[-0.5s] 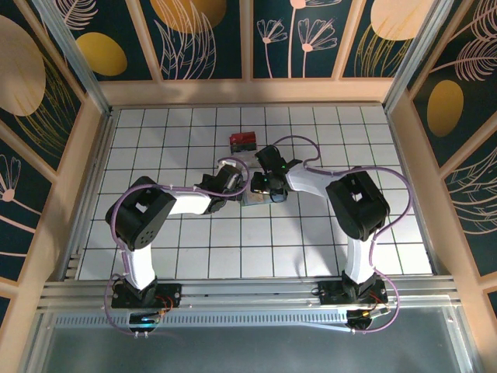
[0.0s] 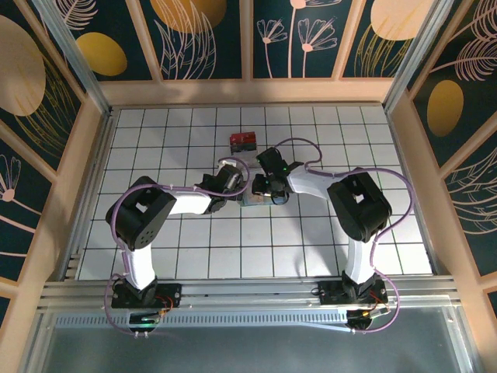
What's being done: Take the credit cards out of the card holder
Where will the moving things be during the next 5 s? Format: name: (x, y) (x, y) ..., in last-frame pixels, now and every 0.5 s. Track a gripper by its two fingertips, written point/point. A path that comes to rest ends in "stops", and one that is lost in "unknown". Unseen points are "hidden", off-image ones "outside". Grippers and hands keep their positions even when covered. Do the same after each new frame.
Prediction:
white and pink credit card: (257, 194) (257, 194) (258, 194) (263, 187) (269, 180) (265, 173) (260, 169) (257, 167) (253, 151) (249, 152) (247, 157)
robot's left gripper: (213, 180)/(237, 184) (213, 180)/(238, 184) (213, 180)/(238, 184) (213, 179)/(238, 184) (210, 180)/(235, 185) (224, 153)/(248, 155) (248, 156)/(260, 159) (255, 156)/(255, 156) (252, 148)/(252, 148) (248, 142)/(248, 142) (248, 151)/(248, 151)
robot's right gripper: (257, 191)/(264, 192) (257, 192)/(261, 193) (256, 190)/(256, 190) (266, 184)/(266, 184) (273, 177)/(273, 177) (272, 170)/(272, 170) (264, 162)/(264, 162) (265, 161)/(265, 161) (275, 160)/(283, 162) (300, 157)/(313, 160) (307, 159)/(322, 164)

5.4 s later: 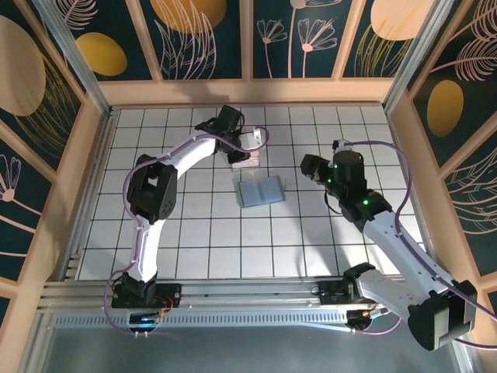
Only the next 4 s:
robot's left gripper: (248, 153)/(248, 153) (246, 154)/(246, 154) (245, 147)/(246, 155) (220, 121)/(236, 143) (143, 162)/(172, 163) (131, 176)/(159, 170) (128, 169)/(156, 162) (130, 170)/(158, 164) (131, 174)/(159, 168)
robot's right gripper: (307, 159)/(322, 164) (305, 160)/(321, 165) (303, 160)/(319, 165) (318, 150)/(344, 161) (331, 159)/(359, 167) (340, 166)/(367, 174) (341, 167)/(369, 173) (339, 165)/(365, 169) (339, 165)/(365, 170)

